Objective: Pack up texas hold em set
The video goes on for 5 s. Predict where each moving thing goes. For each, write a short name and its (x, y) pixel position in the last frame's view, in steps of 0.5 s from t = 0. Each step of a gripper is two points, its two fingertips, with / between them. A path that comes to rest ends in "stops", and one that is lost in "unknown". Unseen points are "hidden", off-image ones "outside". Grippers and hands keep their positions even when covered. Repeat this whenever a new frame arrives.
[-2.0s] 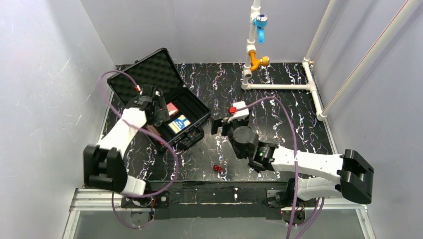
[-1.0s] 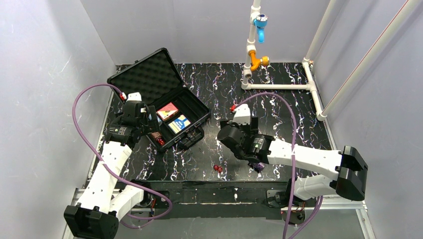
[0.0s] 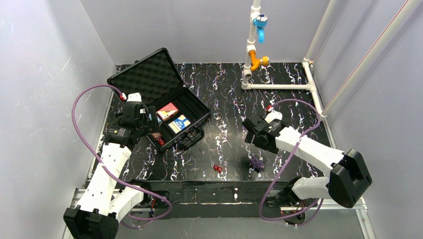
purple poker chip stack: (257, 164) (257, 164) (257, 164) (257, 164) (257, 164) (257, 164) (257, 163) (252, 156) (242, 142) (228, 129) (211, 125)
robot's left gripper: (133, 129)/(154, 126) (134, 129)/(154, 126) (134, 129)/(155, 126) (134, 129)/(155, 126) (134, 129)/(155, 126) (135, 129)/(155, 126) (135, 129)/(155, 126) (133, 129)/(154, 126) (128, 129)/(149, 125) (123, 128)/(145, 123) (118, 130)/(140, 123)
robot's right gripper: (252, 141)/(271, 148) (252, 155)/(270, 162) (249, 157)/(268, 165) (250, 158)/(267, 168) (250, 156)/(267, 167) (252, 158)/(265, 167) (252, 157)/(265, 165) (245, 146)/(258, 155) (235, 130)/(248, 139) (218, 119)/(230, 128) (198, 117)/(210, 125)

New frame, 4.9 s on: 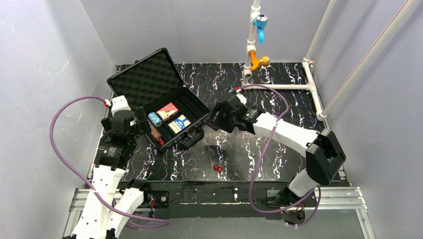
purple poker chip stack: (212, 125) (197, 125) (179, 127) (168, 129) (163, 130) stops
robot's left gripper: (121, 128)/(143, 122) (114, 131)/(136, 123) (110, 131)/(132, 123) stops
robot's right gripper: (206, 118)/(219, 126) (189, 117)/(202, 125) (172, 122)/(184, 129) (161, 121)/(173, 129) (159, 123)/(171, 131) (157, 123)/(168, 132) (153, 120)/(167, 131) (153, 121)/(167, 131) (160, 121)/(170, 124) (167, 133)/(170, 132) (164, 136)/(166, 135)

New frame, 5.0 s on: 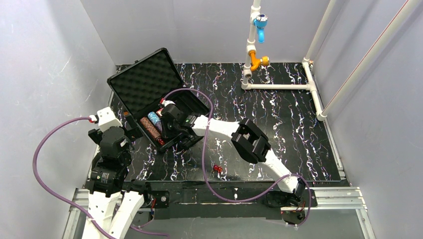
robot's left gripper: (110, 131)/(132, 123) (109, 130)/(132, 122) (110, 130)/(132, 122) (117, 128)/(139, 122) (149, 123)/(166, 125) (174, 133)/(188, 137) (187, 150)/(200, 147) (203, 161)/(214, 156) (210, 165)/(219, 161) (214, 166)/(219, 164) (215, 168)/(219, 166)
robot's right gripper: (162, 135)/(164, 134) (163, 135)/(166, 134) (164, 118)/(175, 112) (193, 126)/(210, 118) (211, 111)/(232, 106) (228, 107)/(249, 107) (240, 103)/(261, 109) stops

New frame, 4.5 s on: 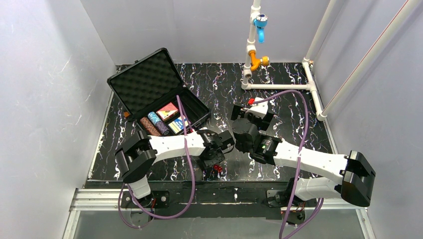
robot's left gripper: (212, 166)/(219, 163) (215, 167)/(219, 165) (216, 168)/(218, 167) (216, 167)/(218, 166) (212, 160)/(214, 159) (203, 153)/(205, 153) (197, 147)/(199, 146) (189, 139)/(192, 138) (174, 136)/(176, 135) (163, 135)/(166, 134) (166, 134)/(168, 133)

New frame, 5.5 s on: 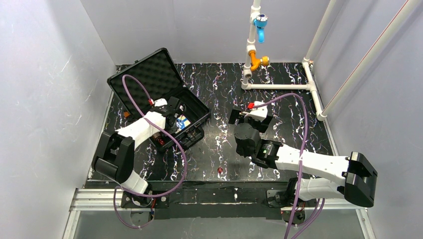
robot's left gripper: (167, 133)/(169, 132) (164, 136)/(168, 134) (159, 136)/(169, 132) (154, 134)/(166, 129) (164, 139)/(180, 138) (179, 142)/(195, 146) (195, 146)/(210, 153) (205, 152)/(218, 160) (216, 162)/(225, 169) (218, 167)/(224, 172) (220, 168)/(223, 172)

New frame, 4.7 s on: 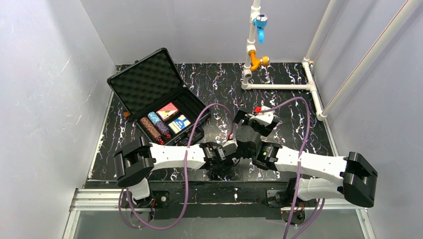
robot's left gripper: (218, 167)/(224, 172) (220, 168)/(223, 172) (221, 169)/(222, 171) (219, 167)/(220, 168) (213, 160)/(215, 162) (202, 152)/(204, 153) (188, 145)/(191, 146) (171, 140)/(174, 140) (167, 138)/(170, 137) stops

